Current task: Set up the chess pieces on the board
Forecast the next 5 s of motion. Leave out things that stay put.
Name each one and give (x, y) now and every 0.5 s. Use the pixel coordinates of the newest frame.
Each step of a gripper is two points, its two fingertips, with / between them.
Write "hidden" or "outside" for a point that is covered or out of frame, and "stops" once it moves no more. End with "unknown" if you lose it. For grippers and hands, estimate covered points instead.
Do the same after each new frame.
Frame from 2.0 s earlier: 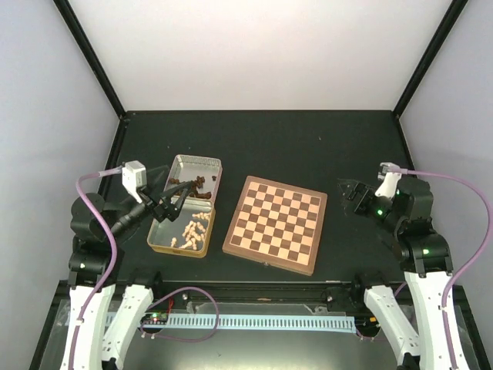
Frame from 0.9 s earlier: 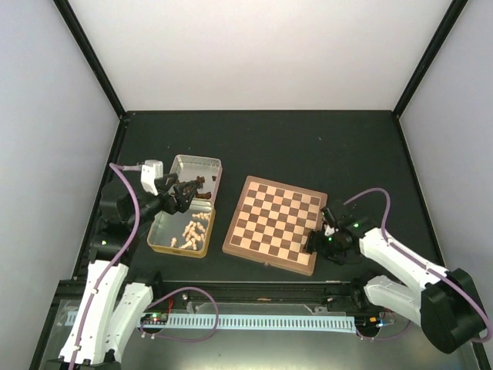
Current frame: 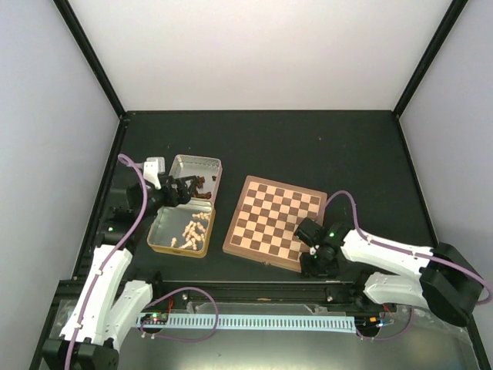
wooden chessboard: (277, 224) (271, 210) (267, 206) stops
light wooden chess pawn: (201, 227) (201, 227) (201, 227) (201, 227) (198, 221) hidden hidden hidden (232, 213) stops
left gripper: (199, 178)/(196, 185) (186, 194)/(185, 202) (196, 215)/(194, 221) (202, 223)/(196, 226) (200, 216)/(195, 220) (205, 205)/(203, 211) (222, 207)/(219, 213) (236, 208)/(232, 214) (232, 208)/(227, 214) (203, 215)/(197, 221) (193, 224)/(184, 229)
right gripper: (303, 262)/(303, 274) (294, 247)/(296, 259) (294, 232)/(296, 244) (297, 226)/(298, 236) (298, 223)/(299, 233) (297, 215)/(298, 226) (294, 214)/(294, 224) (290, 212)/(291, 222) (288, 210)/(289, 220) (281, 205)/(282, 216) (277, 204)/(278, 215)

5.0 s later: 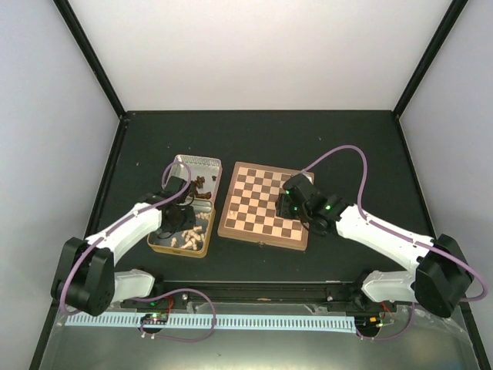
light wooden chess pawn: hidden hidden hidden hidden (237, 177) (250, 180) (258, 185) hidden hidden (253, 176) (250, 177)
light wooden chess rook: (186, 230) hidden hidden hidden (237, 173) (251, 177) (260, 182) hidden (262, 178) (256, 174) (254, 175)
left gripper: (193, 225)/(184, 230) (193, 227)/(187, 230) (193, 226)/(187, 230) (201, 204)/(198, 210) (232, 182)/(231, 186) (253, 179)/(251, 184) (261, 183)/(259, 188) (261, 181)/(261, 190) (243, 173)/(254, 189) (250, 173)/(250, 178) (246, 175)/(246, 180)
right gripper: (277, 204)/(278, 215) (277, 204)/(278, 215) (277, 204)/(278, 215) (264, 192)/(266, 202) (250, 169)/(255, 179) (252, 172)/(255, 179) (254, 179)/(257, 185) (256, 179)/(258, 184) (265, 170)/(267, 176) (258, 167)/(259, 173) (255, 168)/(257, 173)

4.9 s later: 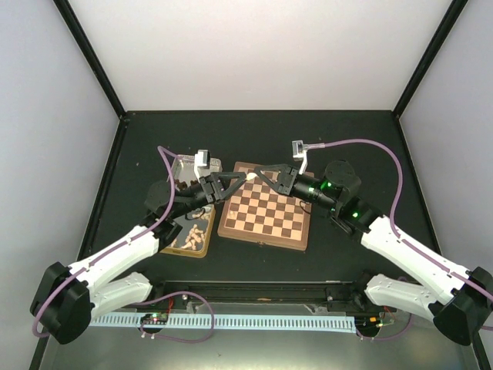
light wooden chess pawn: (250, 177) (250, 176) (246, 180) hidden hidden hidden hidden hidden (241, 216) stops
light wooden chess rook: (253, 175) (254, 174) (273, 177) (289, 192) (289, 193) (289, 193) (289, 193) (289, 194) (292, 201) hidden hidden
left gripper: (246, 175)/(246, 180) (246, 174)/(245, 179) (244, 183)/(243, 188) (242, 211)/(239, 218) (245, 220)/(241, 226) (249, 219)/(243, 224) (249, 218)/(242, 222) (249, 216)/(241, 221) (249, 204)/(244, 212) (244, 195)/(241, 204) (236, 189)/(232, 199)
right gripper: (255, 168)/(257, 173) (256, 167)/(258, 172) (275, 170)/(277, 177) (289, 185)/(291, 194) (289, 187)/(291, 196) (289, 187)/(291, 196) (289, 187)/(291, 196) (289, 188)/(292, 197) (292, 195)/(294, 203) (292, 204)/(295, 211) (290, 214)/(294, 220)

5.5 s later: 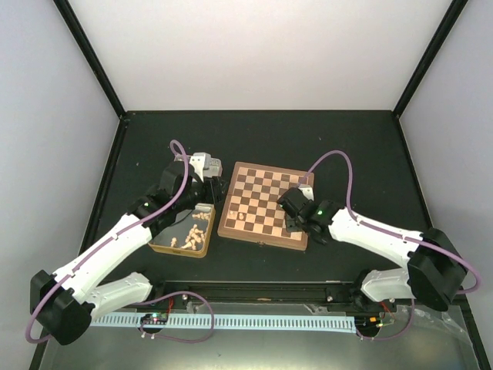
left gripper: (226, 183)/(223, 193) (226, 183)/(223, 193) (227, 183)/(224, 193) (228, 183)/(225, 194) (229, 184)/(226, 195) (216, 195)/(213, 205) (207, 205)/(203, 214) (205, 212)/(199, 218) (203, 214)/(199, 218) (202, 207)/(199, 212) (217, 207)/(214, 213)
right gripper: (288, 225)/(293, 229) (285, 229)/(290, 233) (285, 229)/(290, 233) (290, 235)/(296, 237) (289, 234)/(296, 237) (286, 230)/(295, 234) (286, 225)/(294, 229) (287, 220)/(295, 223) (287, 218)/(296, 222) (282, 212)/(288, 219) (283, 206)/(286, 216)

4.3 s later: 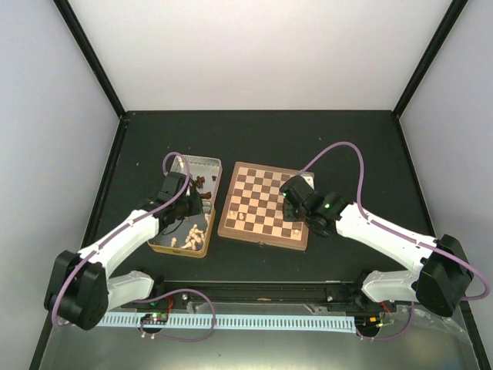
left gripper: (201, 207)/(198, 212) (204, 206)/(202, 211) (242, 211)/(239, 217) (255, 218)/(250, 223) (257, 220)/(252, 224) (258, 219)/(251, 224) (257, 212)/(250, 218) (228, 207)/(222, 215) (197, 216)/(190, 222) (198, 229)/(190, 234) (196, 232)/(190, 235)
right gripper: (284, 216)/(292, 221) (278, 205)/(280, 215) (294, 209)/(296, 218) (301, 213)/(303, 222) stops

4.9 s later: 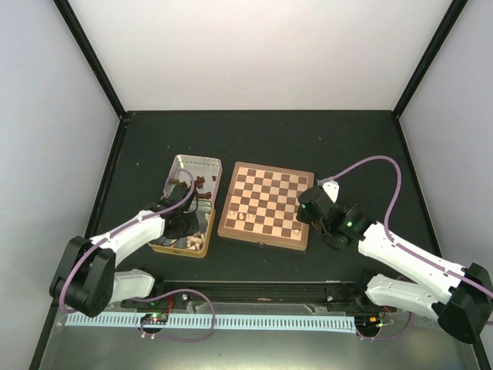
light wooden chess piece: (195, 239) (194, 229) (192, 229) (192, 230) (194, 227) (195, 225) (193, 221) (193, 207) (195, 194) (195, 187) (196, 185)
left gripper: (196, 233)/(190, 237) (195, 223)/(190, 227) (193, 223)/(188, 227) (193, 224)/(187, 227) (195, 221)/(190, 225) (197, 220)/(191, 224) (194, 216)/(190, 221) (194, 203)/(191, 208) (194, 189)/(191, 194) (192, 182)/(190, 187) (191, 180)/(190, 185)
right gripper: (298, 213)/(300, 221) (298, 213)/(300, 221) (297, 212)/(300, 221) (296, 212)/(299, 220) (296, 212)/(298, 220) (295, 212)/(297, 220) (267, 206)/(270, 215) (228, 200)/(232, 207) (205, 187)/(208, 199) (198, 177)/(199, 193) (200, 175)/(200, 189)

